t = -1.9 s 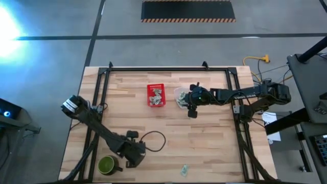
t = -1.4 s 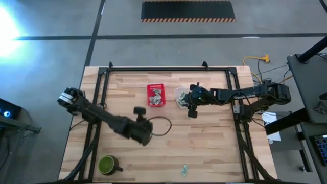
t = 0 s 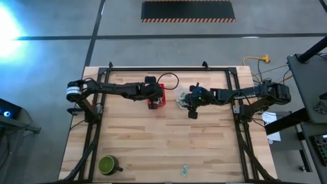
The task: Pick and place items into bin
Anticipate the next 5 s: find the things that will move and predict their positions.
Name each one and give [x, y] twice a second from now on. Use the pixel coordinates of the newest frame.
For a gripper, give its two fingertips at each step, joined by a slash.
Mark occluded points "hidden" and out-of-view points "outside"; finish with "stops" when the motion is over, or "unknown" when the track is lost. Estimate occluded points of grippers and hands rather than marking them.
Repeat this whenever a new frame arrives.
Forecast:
light green wrapped candy: [184, 170] [184, 170] [184, 170] [184, 170] hidden hidden hidden hidden [184, 158] [181, 140] hidden
robot's left gripper: [158, 90]/[159, 93] [156, 101]/[157, 105] [155, 114]/[156, 117] [155, 120]/[155, 124] stops
robot's right gripper: [182, 106]/[182, 102] [184, 129]/[182, 124] [184, 157]/[180, 153] [184, 168]/[181, 165] [187, 174]/[182, 169] [187, 172]/[182, 166] [187, 171]/[183, 166] [186, 169]/[185, 167] [186, 162]/[185, 161] [185, 136]/[184, 135] [183, 109]/[183, 108]

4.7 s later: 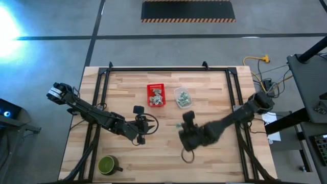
light green wrapped candy: [179, 127] hidden hidden [182, 100] stops
robot's left gripper: [154, 121]/[154, 125] [154, 121]/[154, 125] [153, 121]/[153, 124] [154, 121]/[154, 124] [153, 105]/[153, 109] [141, 93]/[143, 97] [133, 96]/[134, 100] [128, 97]/[129, 101] [127, 99]/[128, 102] [129, 101]/[129, 104] [129, 102]/[130, 106]
robot's right gripper: [182, 126]/[182, 125] [186, 99]/[186, 98] [184, 100]/[184, 98] [184, 95]/[185, 91] [189, 97]/[190, 92] [200, 99]/[200, 95] [204, 103]/[204, 98] [207, 106]/[207, 102] [207, 111]/[207, 107] stops

